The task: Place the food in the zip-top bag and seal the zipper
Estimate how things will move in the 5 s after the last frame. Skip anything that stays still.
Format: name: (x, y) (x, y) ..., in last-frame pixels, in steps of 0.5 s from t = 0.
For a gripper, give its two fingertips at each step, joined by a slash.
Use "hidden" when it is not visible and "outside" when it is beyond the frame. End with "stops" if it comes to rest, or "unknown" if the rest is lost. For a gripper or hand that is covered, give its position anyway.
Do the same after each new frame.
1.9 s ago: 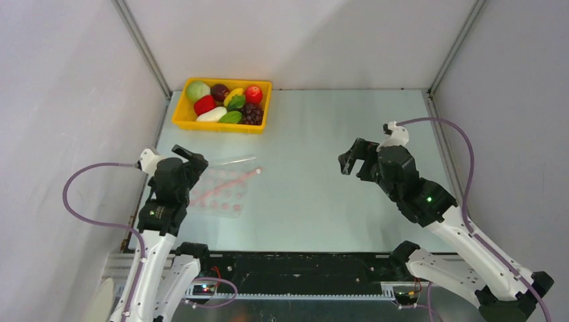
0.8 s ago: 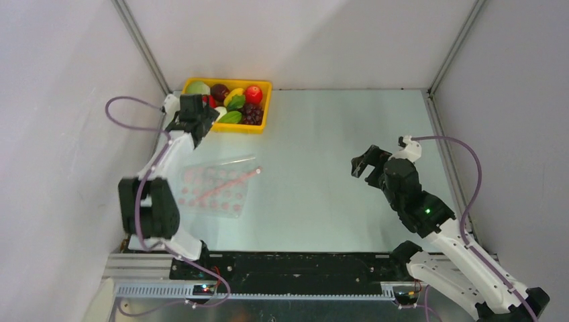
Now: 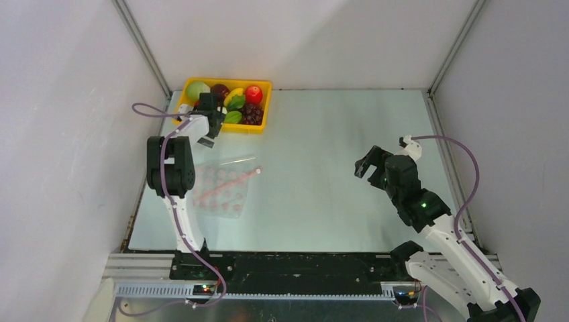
yellow bin of toy produce: (223, 105) (225, 106) (247, 112) (298, 144) (325, 160) (332, 164) stops
clear zip-top bag with pink dots: (217, 187) (217, 187) (217, 187) (217, 187) (217, 187) (217, 187) (217, 187) (220, 189) (226, 192) (237, 195) (247, 196)
round red apple: (253, 94) (255, 94) (280, 109) (325, 160) (349, 186) (357, 192) stops
left gripper: (220, 117)/(210, 145) (223, 121)/(218, 136) (237, 126)/(231, 139) (276, 148)/(268, 157) (303, 158)/(284, 166) (274, 138)/(270, 157) (261, 147)/(237, 156) (260, 152)/(230, 159) (261, 157)/(236, 163) (257, 162)/(244, 165) (255, 162)/(248, 165)
right gripper: (357, 175)/(371, 184) (357, 177)/(371, 185) (358, 179)/(373, 188) (361, 184)/(375, 194) (362, 187)/(377, 196) (363, 188)/(379, 197) (361, 189)/(376, 197) (359, 191)/(374, 199) stops

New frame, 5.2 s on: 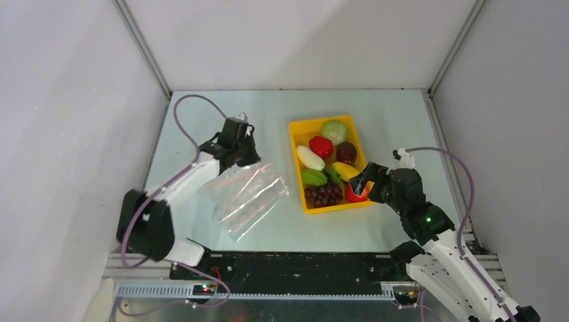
clear zip-top bag with pink dots: (249, 196) (274, 180) (285, 178) (290, 183) (289, 185) (280, 185) (271, 186) (266, 184) (280, 189) stops
left gripper: (254, 162)/(248, 165) (279, 155)/(275, 159) (286, 159)/(284, 162) (290, 158)/(287, 161) (292, 158)/(290, 161) (279, 153)/(274, 163) (265, 147)/(256, 164) (258, 146)/(246, 169) (277, 159)/(268, 178) (292, 177)/(293, 191) (294, 183)/(297, 193)
right gripper: (354, 191)/(371, 199) (328, 187)/(346, 202) (309, 187)/(321, 204) (310, 150)/(295, 178) (295, 161)/(295, 166) (289, 163)/(291, 166) (284, 164)/(287, 166) (291, 165)/(294, 165) (303, 169)/(307, 169) (302, 169)/(305, 170) (302, 167)/(310, 171)

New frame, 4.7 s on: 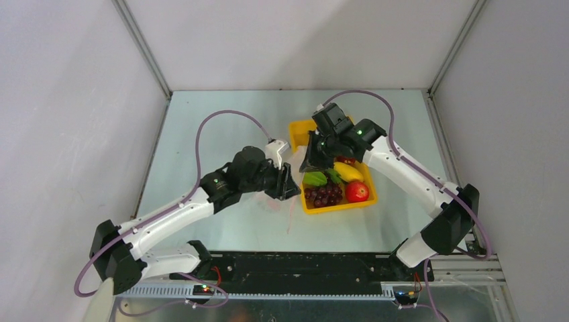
clear zip-top bag with pink dots: (280, 188) (279, 186) (277, 183) (268, 174) (264, 175) (261, 176) stops
left gripper: (294, 181)/(299, 193) (294, 184)/(295, 192) (293, 186)/(291, 189) (284, 176)/(282, 179) (279, 173)/(277, 176) (274, 170)/(272, 174) (273, 171)/(271, 174) (273, 171)/(271, 174) (275, 173)/(273, 176) stops
right gripper: (300, 170)/(304, 171) (305, 164)/(316, 171) (306, 162)/(322, 174) (292, 175)/(305, 189) (287, 181)/(299, 196) (281, 188)/(292, 203) (280, 193)/(291, 208) (281, 195)/(293, 210) (283, 193)/(294, 208) (277, 201)/(289, 215) (277, 198)/(287, 213)

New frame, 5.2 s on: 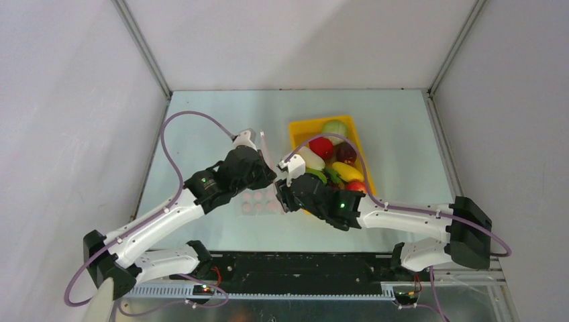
clear zip-top bag with pink dots: (260, 180) (260, 180) (261, 182) (263, 182) (266, 183) (268, 184) (270, 184) (272, 188) (276, 183) (280, 179) (275, 173)
left gripper: (276, 174)/(275, 178) (274, 171)/(276, 179) (268, 156)/(282, 179) (266, 156)/(283, 182) (268, 157)/(282, 184) (272, 153)/(280, 182) (271, 176)/(269, 180) (275, 181)/(272, 184) (271, 181)/(269, 184) (265, 175)/(262, 178) (261, 165)/(257, 167)
right gripper: (277, 197)/(286, 212) (282, 194)/(287, 205) (283, 189)/(287, 197) (284, 188)/(287, 195) (284, 188)/(287, 195) (283, 190)/(287, 197) (301, 193)/(303, 197) (292, 177)/(300, 190) (302, 169)/(307, 180) (304, 165)/(310, 176) (298, 166)/(306, 176)

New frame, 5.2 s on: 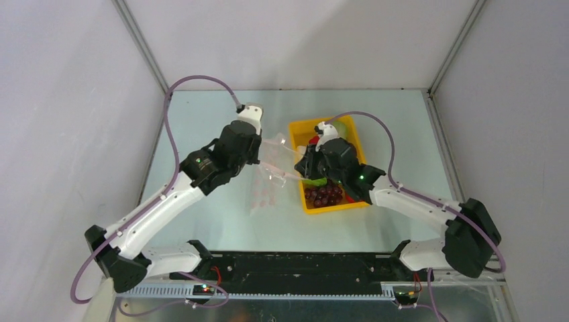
clear zip-top bag with pink dots: (273, 171) (257, 167) (255, 174) (259, 174) (260, 169) (259, 166) (261, 164) (263, 165) (265, 166) (266, 167) (269, 170)
round red apple: (357, 192) (357, 192) (357, 192) hidden hidden hidden (357, 192) (356, 192) (355, 191) (354, 190) (337, 172)
left gripper: (260, 161)/(256, 164) (259, 159)/(255, 162) (262, 172)/(259, 175) (259, 179)/(256, 182) (255, 178)/(252, 181) (259, 175)/(255, 178) (264, 171)/(260, 174) (267, 171)/(264, 173) (270, 172)/(267, 174) (271, 173)/(268, 175) (274, 174)/(271, 177)
right gripper: (295, 166)/(304, 176) (277, 166)/(288, 175) (274, 170)/(283, 179) (277, 174)/(285, 183) (281, 169)/(290, 181) (275, 155)/(287, 171) (325, 178)/(339, 187) (340, 187)/(357, 194) (342, 191)/(363, 197) (341, 190)/(362, 196) (331, 171)/(346, 184)

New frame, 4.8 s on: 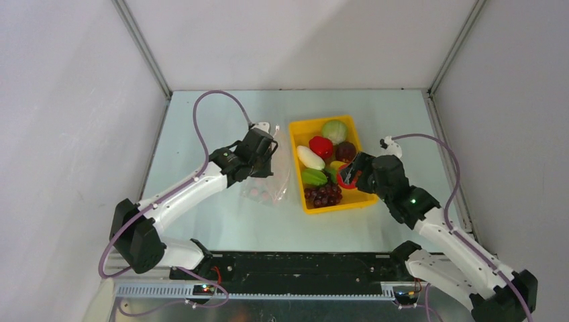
clear zip-top bag with pink dots: (268, 169) (273, 172) (275, 173) (270, 174) (270, 173) (271, 172) (273, 170) (274, 169) (274, 168) (275, 165) (276, 157)
round red apple: (349, 176) (311, 163) (294, 156) (297, 159) (292, 158) (295, 170) (294, 177) (294, 176) (291, 177) (280, 181) (270, 176)
left gripper: (273, 173)/(269, 176) (278, 175)/(274, 177) (281, 175)/(277, 178) (281, 174)/(277, 177) (281, 173)/(277, 176) (281, 172)/(277, 175) (280, 171)/(276, 174) (280, 170)/(276, 173) (280, 170)/(276, 173) (273, 170)/(269, 173) (260, 164)/(256, 168)
right gripper: (341, 174)/(357, 187) (306, 162)/(321, 177) (288, 156)/(303, 170) (291, 159)/(299, 173) (286, 158)/(291, 172) (285, 166)/(298, 169) (286, 167)/(301, 169) (296, 167)/(310, 171) (310, 170)/(316, 178) (310, 169)/(315, 179) (306, 165)/(315, 177)

